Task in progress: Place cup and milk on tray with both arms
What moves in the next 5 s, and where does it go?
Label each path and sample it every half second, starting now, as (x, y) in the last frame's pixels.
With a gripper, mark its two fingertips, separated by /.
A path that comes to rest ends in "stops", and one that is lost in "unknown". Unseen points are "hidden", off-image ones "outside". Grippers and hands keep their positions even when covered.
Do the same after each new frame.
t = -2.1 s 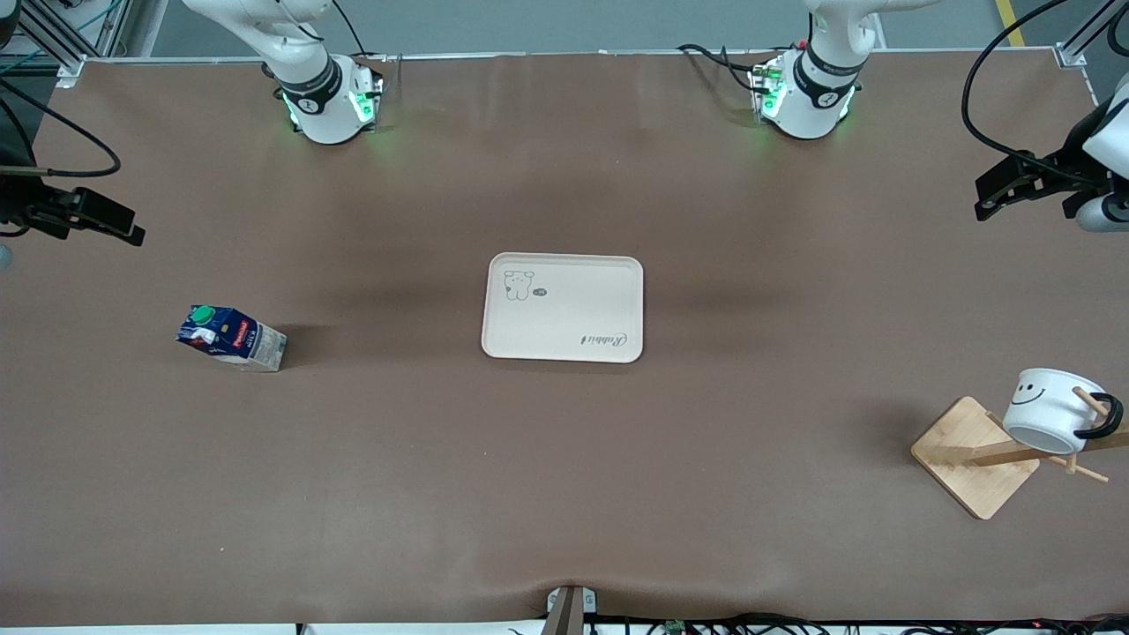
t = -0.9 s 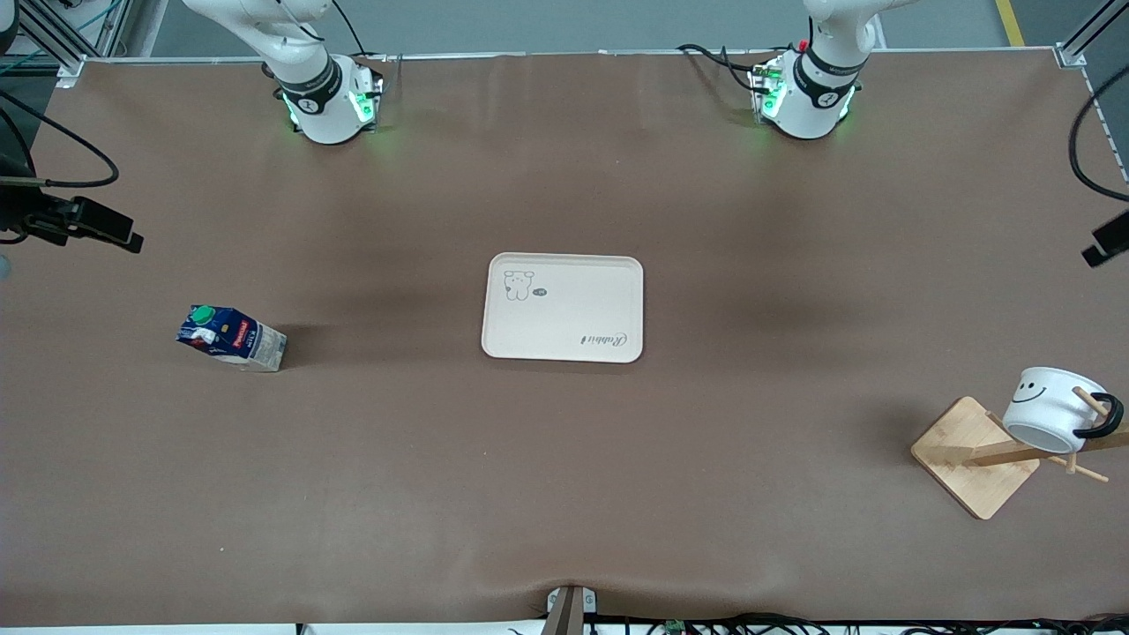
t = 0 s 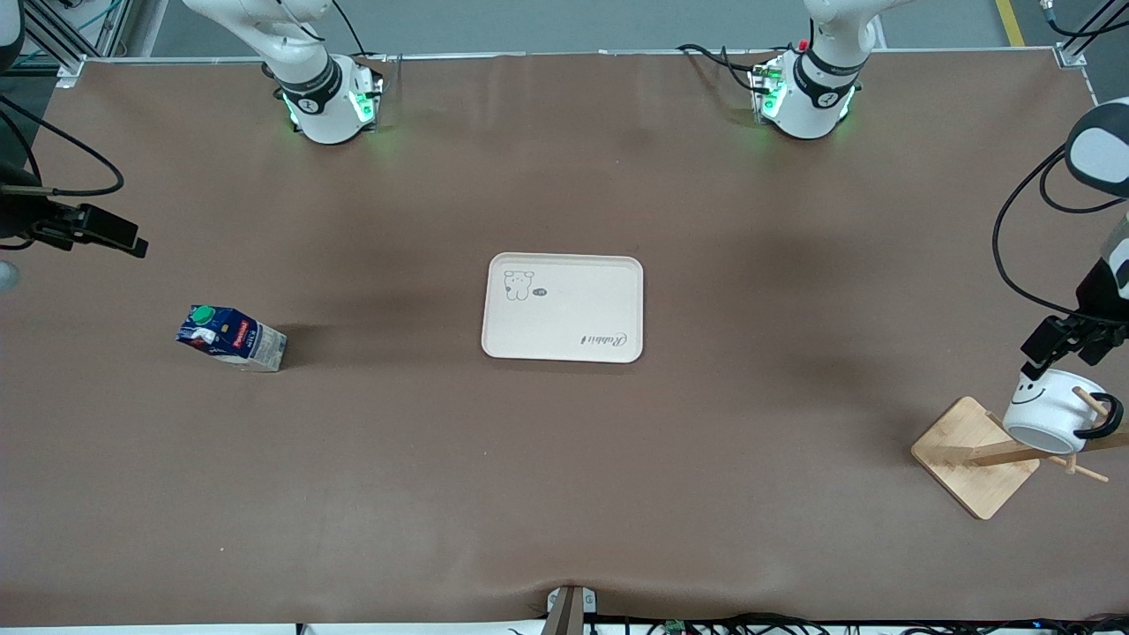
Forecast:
white smiley cup: (1057, 411) (1057, 411) (1057, 411) (1057, 412) (1061, 411) (1070, 394) (1053, 365) (985, 332) (861, 313) (756, 299) hidden
robot's left gripper: (1035, 373)/(1088, 359) (1033, 375)/(1083, 362) (1048, 374)/(1096, 362) (1040, 395)/(1079, 385) (1045, 399)/(1066, 395) (1050, 396)/(1054, 395) (1027, 355)/(1031, 355) (960, 326)/(963, 326) (838, 307)/(840, 307) (728, 290)/(730, 289) (651, 286)/(654, 284)
robot's right gripper: (75, 244)/(142, 250) (75, 245)/(143, 251) (74, 245)/(141, 251) (68, 245)/(136, 252) (64, 250)/(133, 257) (88, 263)/(154, 269) (100, 268)/(165, 274) (138, 279)/(200, 283) (168, 313)/(225, 318) (176, 313)/(232, 314) (165, 318)/(219, 318)

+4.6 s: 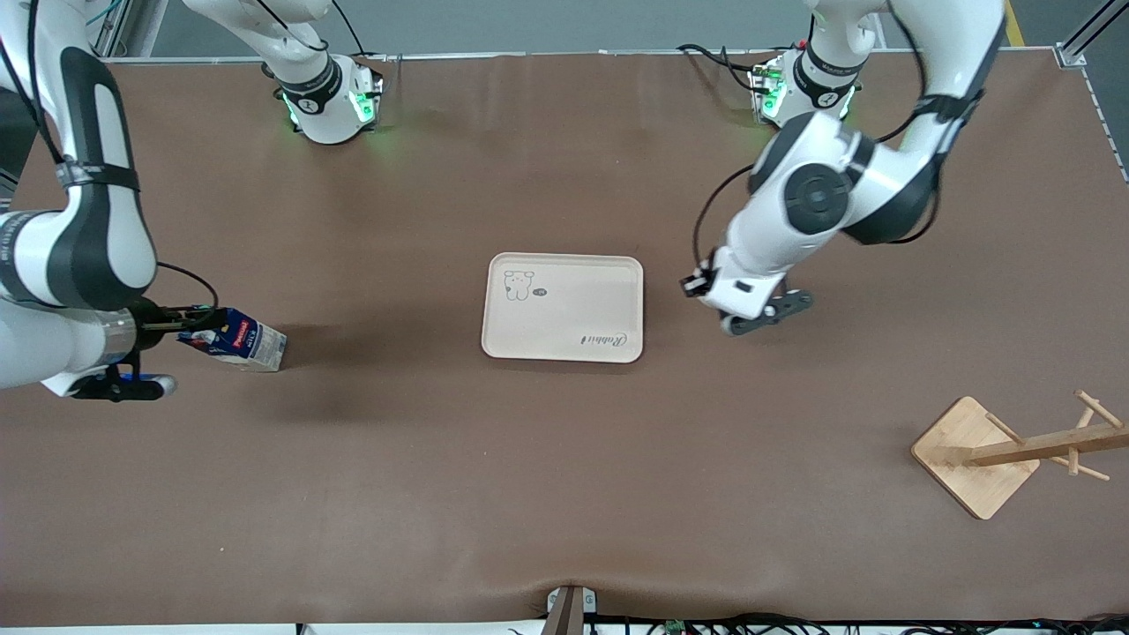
white smiley cup: (732, 296) hidden (635, 277) (623, 288) (617, 294) stops
blue milk carton: (233, 337) (233, 337) (233, 337) (233, 337) (265, 329) (319, 315) (373, 302) (447, 299) (502, 297) (516, 294) (517, 293)
robot's left gripper: (704, 288)/(706, 287) (641, 284)/(643, 283) (617, 278)/(619, 276) (606, 289)/(608, 287) (604, 297)/(606, 296) (600, 315)/(616, 300) (638, 354)/(674, 318) (736, 355)/(785, 320) (844, 346)/(907, 318) (921, 344)/(989, 321) (966, 339)/(1033, 313)
robot's right gripper: (167, 312)/(222, 313) (168, 319)/(222, 319) (174, 322)/(226, 322) (195, 321)/(234, 322) (196, 310)/(231, 311) (232, 312)/(267, 315) (325, 284)/(361, 291) (417, 276)/(453, 282) (475, 282)/(509, 287) (489, 274)/(521, 280) (482, 272)/(532, 280)

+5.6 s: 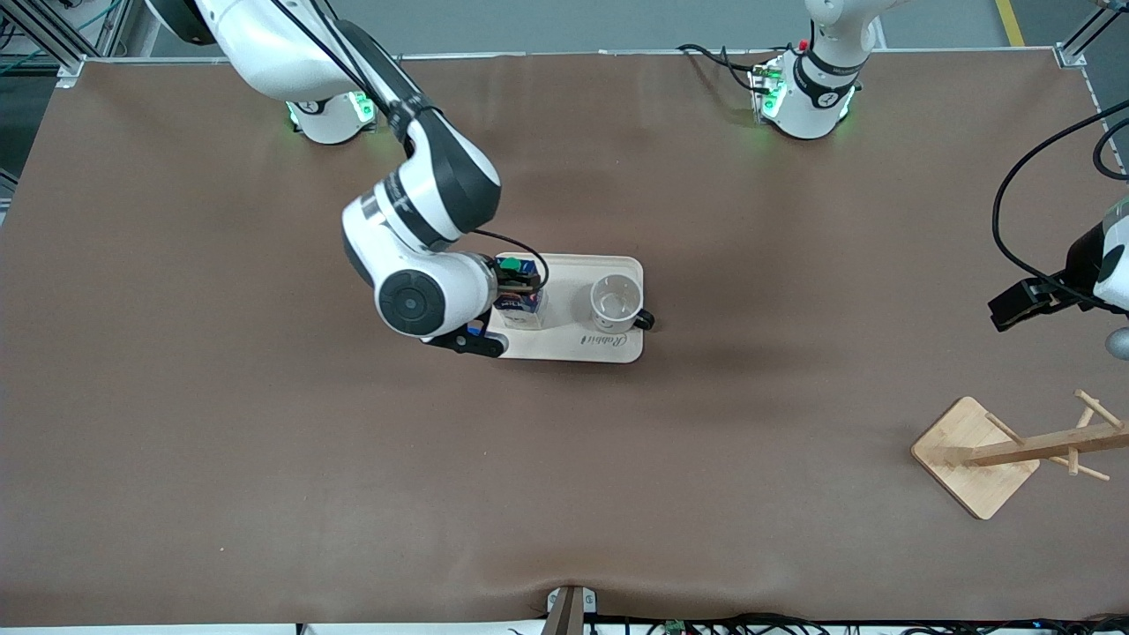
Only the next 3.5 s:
robot's left gripper: (1002, 321)/(1078, 301) (995, 296)/(1075, 278) (1012, 228)/(1096, 217) (1002, 204)/(1086, 197) (974, 208)/(1056, 204) (953, 219)/(1033, 217) stops
robot's right gripper: (472, 267)/(524, 276) (379, 294)/(435, 307) (223, 290)/(292, 292) (66, 283)/(138, 284) (23, 219)/(100, 220) (25, 222)/(99, 222) (13, 221)/(86, 222) (12, 223)/(86, 225)

